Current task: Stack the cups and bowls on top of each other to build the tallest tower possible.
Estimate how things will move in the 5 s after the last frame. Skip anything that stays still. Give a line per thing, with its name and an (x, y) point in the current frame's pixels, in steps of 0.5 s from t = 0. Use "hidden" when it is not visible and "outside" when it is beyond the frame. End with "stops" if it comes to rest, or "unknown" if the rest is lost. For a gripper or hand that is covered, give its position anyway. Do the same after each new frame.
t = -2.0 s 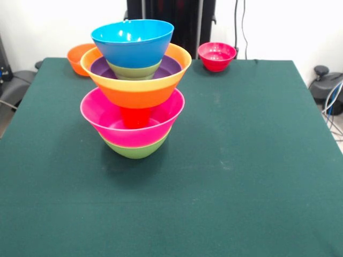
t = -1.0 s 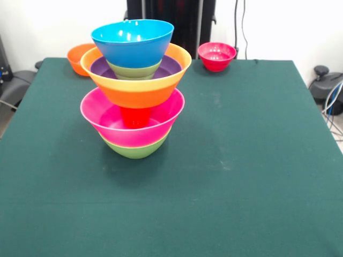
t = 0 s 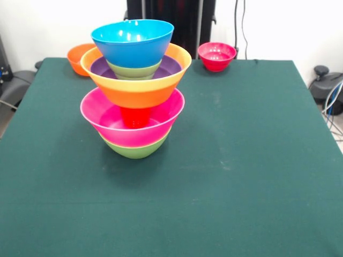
white paper sign with red writing: hidden hidden hidden hidden (307, 218) (177, 186) (125, 168) (100, 189) (93, 198) (94, 198) (104, 190)

